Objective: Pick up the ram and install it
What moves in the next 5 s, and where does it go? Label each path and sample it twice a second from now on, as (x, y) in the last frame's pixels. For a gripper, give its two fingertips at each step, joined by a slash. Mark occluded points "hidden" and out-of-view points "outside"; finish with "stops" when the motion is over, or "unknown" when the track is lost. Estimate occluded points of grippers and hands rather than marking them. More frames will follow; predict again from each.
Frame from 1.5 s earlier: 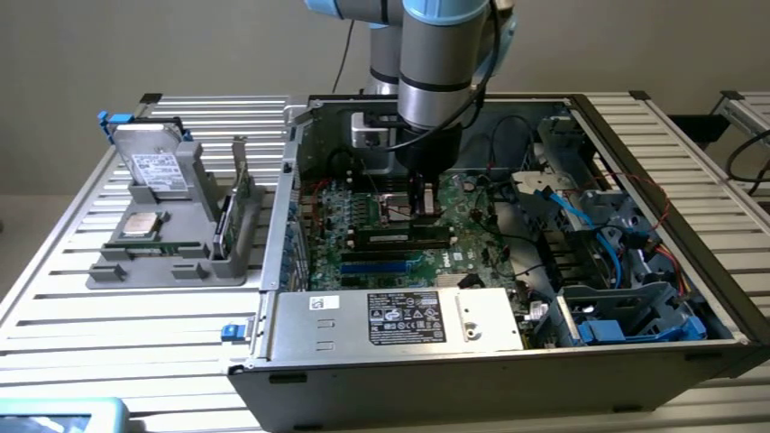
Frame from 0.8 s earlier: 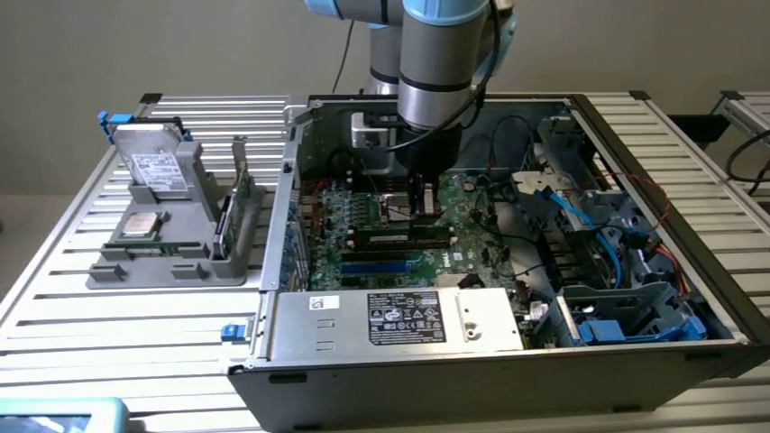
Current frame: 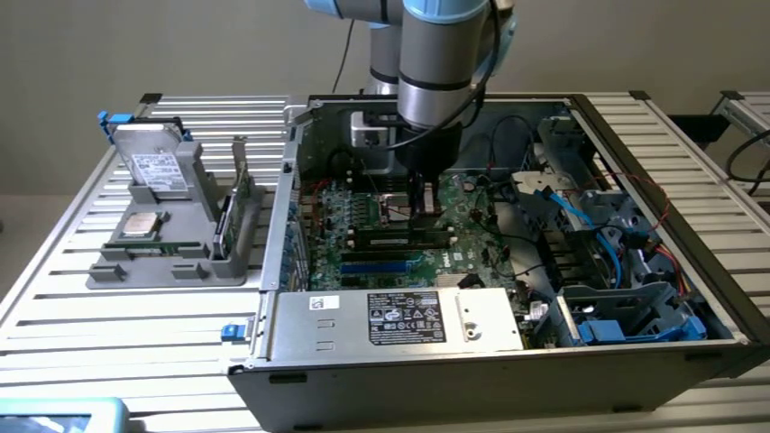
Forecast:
gripper: (415, 231)/(416, 237) (417, 227)/(419, 236) (424, 225)/(426, 233) (435, 223)/(437, 231) (439, 220)/(440, 228) (439, 220)/(440, 228) (439, 220)/(440, 228) (438, 224)/(438, 225) (435, 225)/(435, 225) stops

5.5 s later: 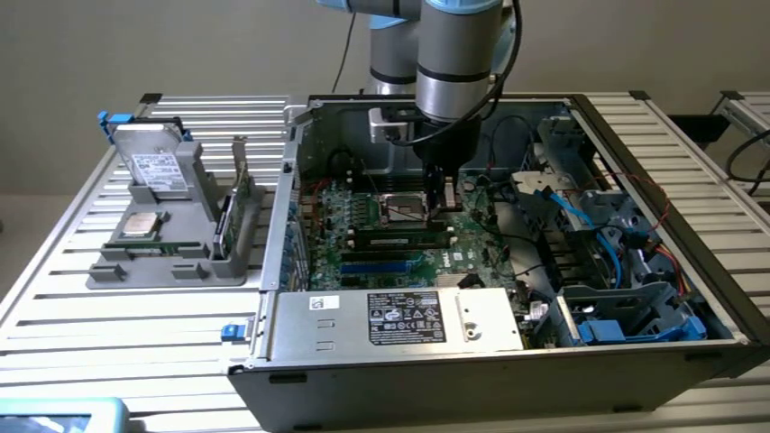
gripper: (434, 229)/(434, 230) (434, 230)/(434, 230) (434, 231)/(434, 231) (434, 232)/(434, 232) (433, 233)/(433, 233) (433, 233)/(433, 233) (433, 233)/(433, 233) (423, 226)/(423, 227) (408, 226)/(408, 227) (400, 228)/(400, 228) (397, 230)/(397, 230)

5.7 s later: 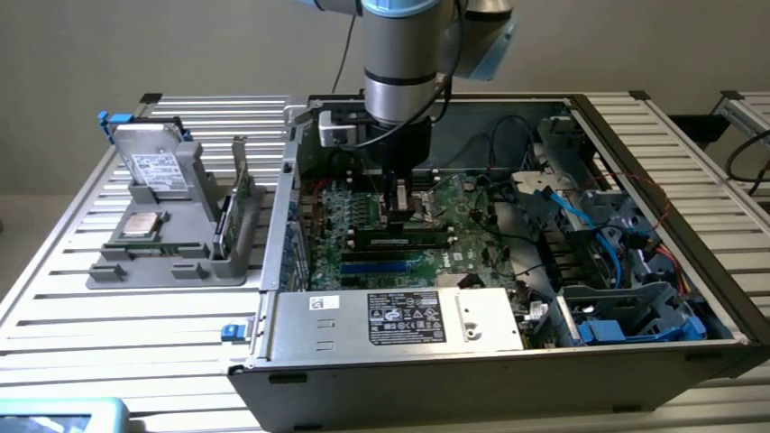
gripper: (395, 231)/(395, 231) (394, 231)/(394, 232) (394, 232)/(394, 232) (394, 232)/(394, 233) (394, 233)/(394, 233) (394, 234)/(394, 234) (395, 232)/(395, 232) (400, 226)/(400, 226) (411, 224)/(411, 224) stops

